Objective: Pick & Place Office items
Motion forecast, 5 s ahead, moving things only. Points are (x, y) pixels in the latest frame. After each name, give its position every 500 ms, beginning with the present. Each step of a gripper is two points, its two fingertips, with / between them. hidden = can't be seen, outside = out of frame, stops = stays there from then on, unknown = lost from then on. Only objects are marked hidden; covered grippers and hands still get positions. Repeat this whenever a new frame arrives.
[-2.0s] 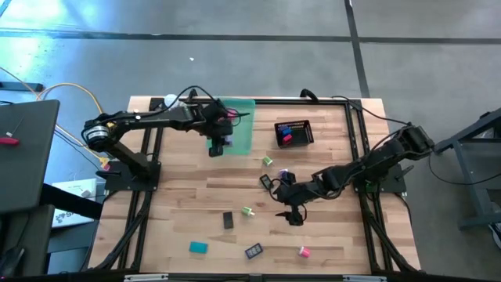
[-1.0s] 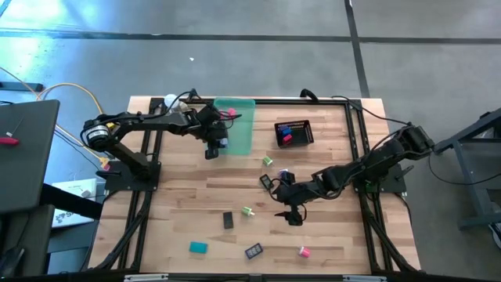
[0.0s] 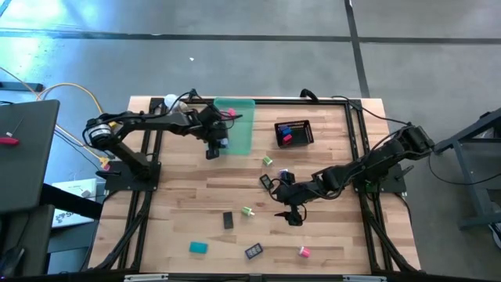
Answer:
robot's left gripper: (225, 140)/(225, 146) (225, 139)/(225, 147) (226, 134)/(227, 144) (223, 132)/(225, 143) (206, 168)/(207, 178) (211, 177)/(211, 187) (199, 187)/(199, 200) (196, 202)/(195, 215) (201, 219)/(203, 231) (210, 232)/(209, 245) (204, 234)/(204, 246)

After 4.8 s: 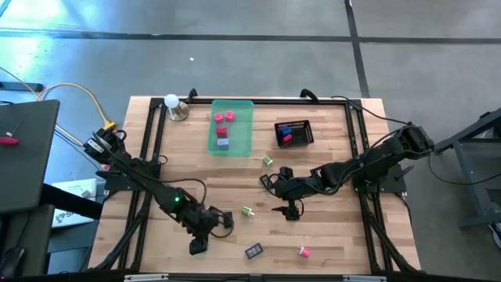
robot's left gripper: (206, 234)/(206, 246) (202, 231)/(201, 243) (205, 239)/(201, 253) (207, 251)/(202, 264) (206, 254)/(201, 268) (199, 246)/(196, 259) (196, 241)/(193, 254) (195, 239)/(193, 251) (196, 241)/(194, 250) (192, 232)/(190, 240) (229, 209)/(229, 217)
robot's right gripper: (271, 209)/(270, 189) (270, 210)/(271, 191) (272, 222)/(273, 203) (275, 228)/(276, 209) (273, 224)/(276, 205) (273, 224)/(276, 205) (273, 224)/(276, 205) (273, 224)/(276, 205) (273, 224)/(275, 205) (271, 225)/(274, 206) (265, 225)/(268, 206)

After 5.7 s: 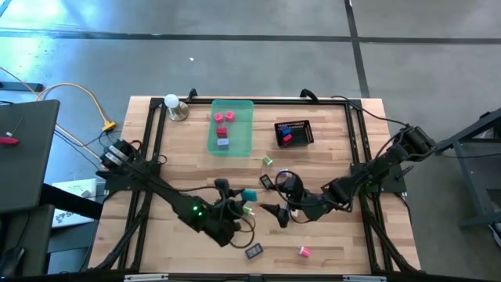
teal block: (248, 195) (252, 194) (253, 193) (253, 193) (254, 192) (256, 191) (267, 183) (291, 142) (302, 129) hidden hidden
robot's left gripper: (245, 190)/(247, 197) (249, 190)/(251, 198) (250, 189)/(252, 197) (250, 189)/(252, 196) (250, 188)/(252, 198) (247, 198)/(249, 208) (235, 224)/(235, 234) (229, 237)/(228, 248) (227, 242)/(225, 253) stops
robot's right gripper: (260, 204)/(268, 188) (254, 199)/(262, 184) (252, 198)/(260, 184) (254, 195)/(258, 186) (256, 193)/(257, 191) (258, 195)/(259, 192) (266, 187)/(268, 185) (292, 143)/(294, 143) (301, 130)/(303, 129) stops

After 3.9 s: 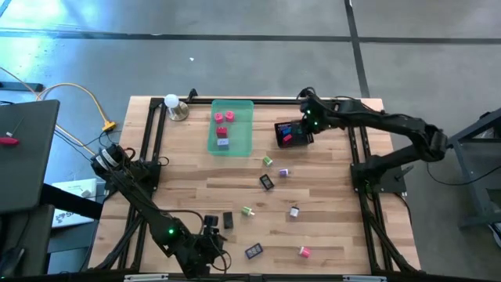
teal block: (302, 129) hidden hidden hidden hidden hidden (288, 129) hidden hidden hidden hidden
robot's left gripper: (227, 241)/(225, 252) (226, 241)/(224, 252) (226, 241)/(224, 252) (225, 241)/(222, 252) (233, 220)/(231, 230) (237, 209)/(235, 218) (236, 195)/(234, 204) stops
robot's right gripper: (301, 129)/(303, 129) (301, 131)/(303, 131) (301, 131)/(304, 130) (303, 130)/(304, 128) (302, 130)/(302, 128) (301, 137)/(301, 134) (295, 144)/(294, 141) (294, 143)/(293, 141) (294, 146)/(293, 144) (293, 147)/(292, 145) (288, 149)/(287, 147)

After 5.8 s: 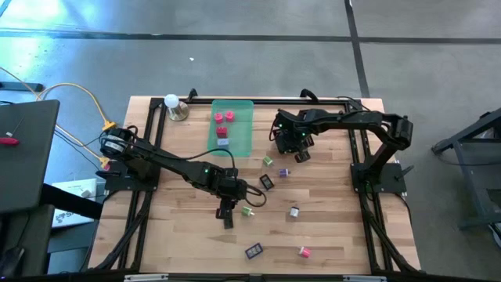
robot's left gripper: (238, 194)/(237, 203) (237, 194)/(236, 203) (235, 193)/(234, 202) (229, 196)/(229, 205) (222, 214)/(221, 224) (223, 213)/(223, 223) (224, 215)/(224, 225) (225, 216)/(224, 227) stops
robot's right gripper: (286, 150)/(285, 146) (284, 148)/(282, 144) (282, 145)/(280, 141) (282, 176)/(282, 171) (293, 215)/(294, 210) (300, 232)/(302, 219) (303, 254)/(304, 241) (304, 257)/(306, 245) (303, 260)/(306, 247) (303, 257)/(306, 244) (303, 255)/(304, 244)

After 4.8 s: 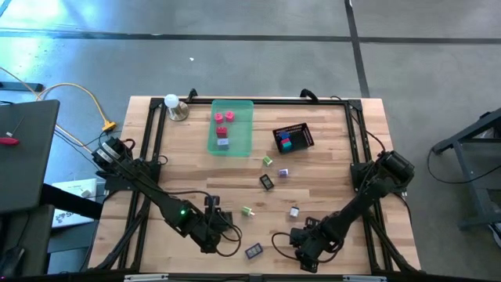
pink and white stamp: hidden hidden hidden hidden (267, 240) (261, 233) stops
robot's left gripper: (226, 219)/(225, 229) (226, 219)/(225, 230) (231, 226)/(228, 236) (249, 232)/(244, 239) (252, 240)/(246, 246) (256, 233)/(251, 239) (261, 230)/(255, 236) (262, 232)/(255, 237) (265, 230)/(258, 235) stops
robot's right gripper: (302, 256)/(304, 244) (304, 254)/(305, 248) (304, 252)/(304, 246) (284, 255)/(283, 249) (269, 244)/(268, 239) (263, 239)/(261, 234) stops

